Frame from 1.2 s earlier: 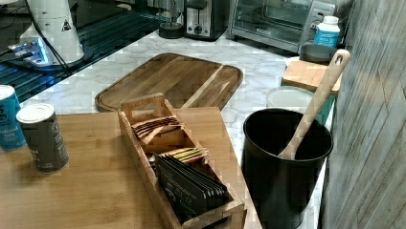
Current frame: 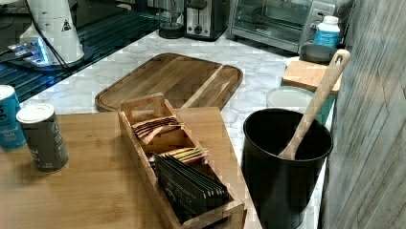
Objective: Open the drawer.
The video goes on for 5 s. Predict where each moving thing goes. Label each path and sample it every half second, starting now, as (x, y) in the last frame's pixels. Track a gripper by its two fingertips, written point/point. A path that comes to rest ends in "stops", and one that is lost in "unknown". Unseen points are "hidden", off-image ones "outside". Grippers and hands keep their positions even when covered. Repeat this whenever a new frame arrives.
black robot gripper: outside outside outside outside outside outside (107, 91)/(114, 76) (113, 101)/(122, 88) (120, 111)/(129, 99) (120, 113)/(127, 101) (119, 113)/(125, 100)

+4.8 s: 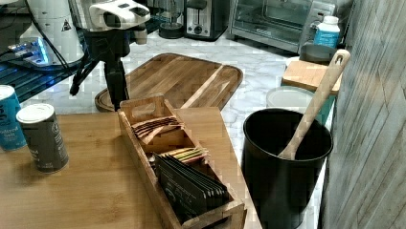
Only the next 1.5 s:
black robot gripper: (120, 115)/(126, 102) (119, 111)/(124, 97) (114, 101)/(120, 86) (105, 87)/(116, 70)

